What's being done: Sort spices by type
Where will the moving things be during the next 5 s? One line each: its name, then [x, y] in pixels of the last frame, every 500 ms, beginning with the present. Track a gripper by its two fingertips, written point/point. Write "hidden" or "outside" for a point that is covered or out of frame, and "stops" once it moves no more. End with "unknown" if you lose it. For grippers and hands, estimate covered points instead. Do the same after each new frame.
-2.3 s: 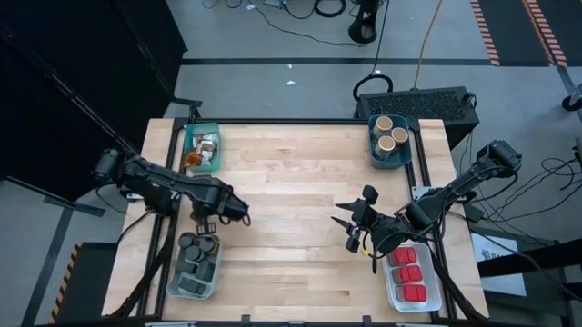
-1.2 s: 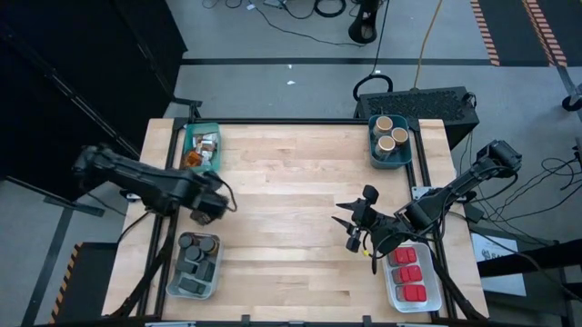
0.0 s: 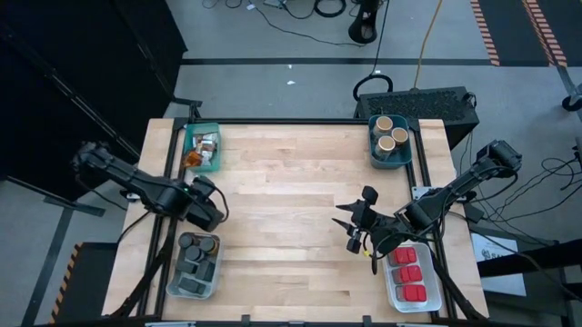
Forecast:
robot's left gripper: [202, 200]/[209, 205] [195, 203]/[204, 210] [193, 208]/[202, 214] [193, 206]/[202, 212] [194, 205]/[203, 210] [192, 206]/[202, 211] [200, 209]/[207, 213] [200, 199]/[207, 203] [223, 201]/[229, 207] [224, 258]/[228, 265] [191, 264]/[198, 269]
robot's right gripper: [332, 218]/[336, 207] [333, 217]/[336, 207] [333, 219]/[336, 209] [333, 219]/[336, 209] [333, 219]/[336, 209] [333, 221]/[336, 210] [333, 221]/[336, 210] [333, 221]/[336, 210] [333, 220]/[336, 210] [333, 222]/[336, 212] [328, 233]/[330, 222]

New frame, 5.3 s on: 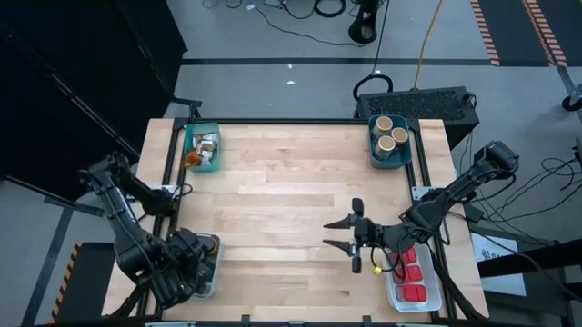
robot's left gripper: [188, 261]/[195, 266] [196, 271]/[203, 275] [193, 268]/[201, 271] [193, 266]/[202, 268] [191, 265]/[206, 270] [200, 280]/[212, 293] [200, 298]/[200, 299] [200, 289]/[200, 289] [199, 283]/[199, 283] [199, 267]/[199, 267] [207, 260]/[207, 260]
robot's right gripper: [325, 240]/[325, 228] [315, 247]/[315, 234] stops

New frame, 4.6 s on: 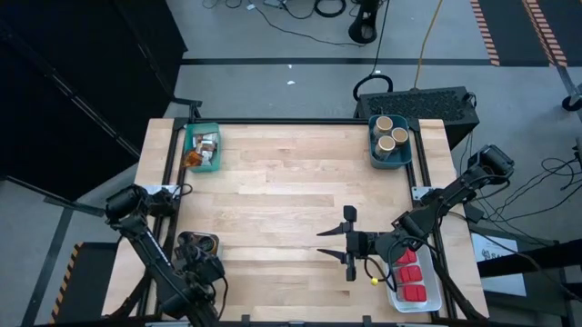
robot's left gripper: [200, 266]/[200, 266] [203, 264]/[203, 264] [203, 278]/[203, 278] [203, 274]/[203, 274] [204, 269]/[204, 269] [203, 258]/[203, 258] [205, 264]/[205, 265] [206, 264]/[206, 264] [209, 265]/[209, 265] [208, 259]/[208, 259] [208, 260]/[208, 260]

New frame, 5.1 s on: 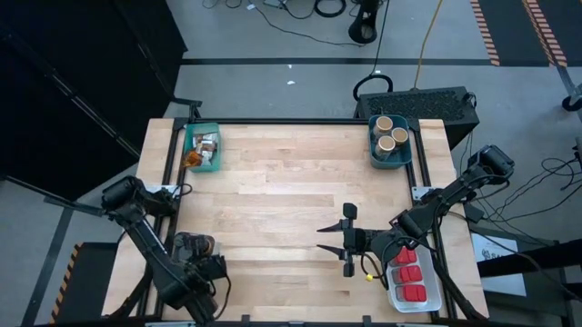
robot's left gripper: [207, 261]/[207, 261] [187, 304]/[187, 304] [193, 293]/[193, 293] [197, 293]/[197, 293] [199, 296]/[199, 296] [200, 291]/[200, 291] [203, 285]/[203, 285] [224, 286]/[224, 286] [210, 294]/[210, 294] [234, 281]/[234, 281] [288, 257]/[288, 257]

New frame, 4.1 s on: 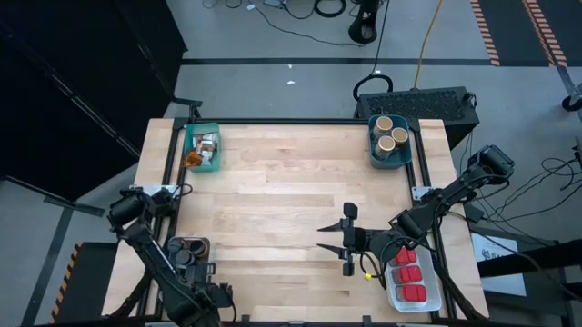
robot's left gripper: [210, 293]/[210, 293] [247, 276]/[247, 276] [293, 251]/[293, 251] [260, 202]/[260, 202] [236, 187]/[236, 187] [220, 180]/[220, 180] [223, 184]/[223, 184] [225, 189]/[225, 189] stops
robot's right gripper: [317, 243]/[318, 231] [316, 244]/[317, 232] [306, 243]/[304, 229] [307, 213]/[306, 204] [327, 199]/[326, 195] [359, 193]/[359, 191] [380, 190]/[380, 189] [372, 202]/[372, 201] stops

